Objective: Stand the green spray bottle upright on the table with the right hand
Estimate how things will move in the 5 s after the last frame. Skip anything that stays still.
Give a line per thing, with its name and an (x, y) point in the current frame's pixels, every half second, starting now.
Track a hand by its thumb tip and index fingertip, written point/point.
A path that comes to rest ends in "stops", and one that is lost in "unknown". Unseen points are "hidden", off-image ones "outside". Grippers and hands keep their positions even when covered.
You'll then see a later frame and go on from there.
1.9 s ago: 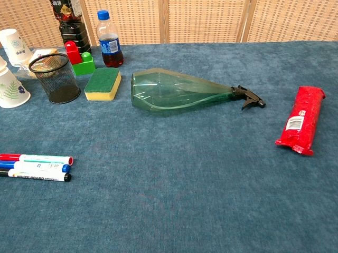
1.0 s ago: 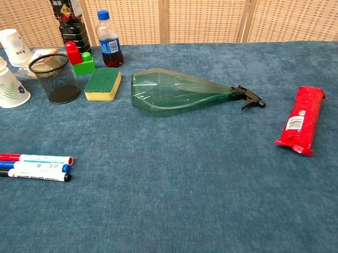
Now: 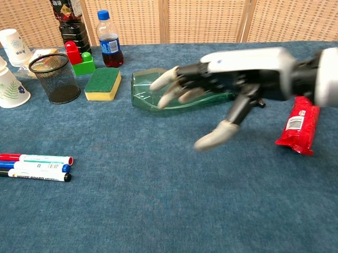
green spray bottle: (189, 91) (189, 91) (189, 91) (198, 88) (228, 78) (244, 72) (245, 72) (243, 72) stops
right robot hand: (196, 146)/(151, 88) (160, 157)/(125, 101) (133, 155)/(109, 103) (123, 136)/(110, 90) (155, 101)/(152, 61) (184, 89)/(183, 50) (178, 89)/(177, 49) (211, 84)/(208, 48) (244, 78)/(242, 49) (260, 79)/(261, 56) (260, 90)/(261, 69)

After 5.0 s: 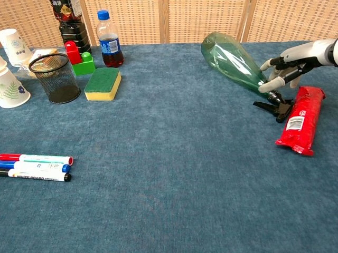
green spray bottle: (242, 71) (234, 75) (234, 75) (229, 77) (213, 78) (206, 73) stops
right robot hand: (260, 90)/(261, 69) (256, 95)/(255, 75) (260, 100)/(258, 78) (256, 110)/(253, 88) (220, 113)/(218, 92) (190, 94)/(196, 78) (188, 78)/(196, 63) (211, 81)/(199, 46) (217, 93)/(183, 48) (205, 94)/(170, 57) (198, 97)/(167, 71)

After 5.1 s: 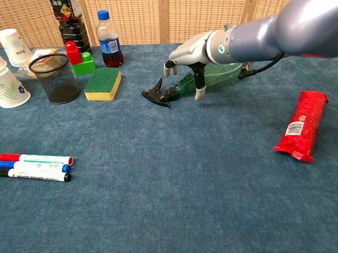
green spray bottle: (207, 74) (211, 77) (227, 83) (227, 71) (224, 52) (224, 36) (228, 34) (234, 46) (243, 52) (245, 53) (246, 53)
right robot hand: (197, 99)/(167, 75) (200, 97)/(183, 82) (199, 97)/(192, 83) (195, 71)/(193, 56) (191, 43)/(195, 28) outside outside (238, 0)/(239, 0) (246, 12)/(247, 0) (251, 17)/(250, 0) (252, 18)/(252, 0)

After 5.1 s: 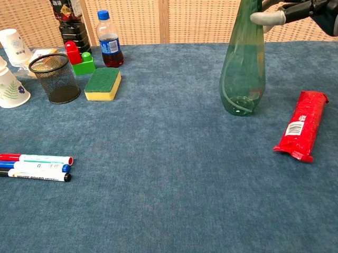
green spray bottle: (246, 53) (252, 54) (254, 54) (255, 55) (251, 54) (251, 54) (254, 54) (256, 55) (257, 55) (255, 54) (254, 54)
right robot hand: (252, 18)/(252, 0) (254, 19)/(255, 0) (258, 21)/(259, 0) (259, 22)/(259, 0) (254, 23)/(251, 0) (254, 25)/(251, 2) (271, 12)/(256, 1) (285, 0)/(261, 0) (292, 0)/(269, 1) (314, 0)/(287, 0) (334, 0)/(303, 0)

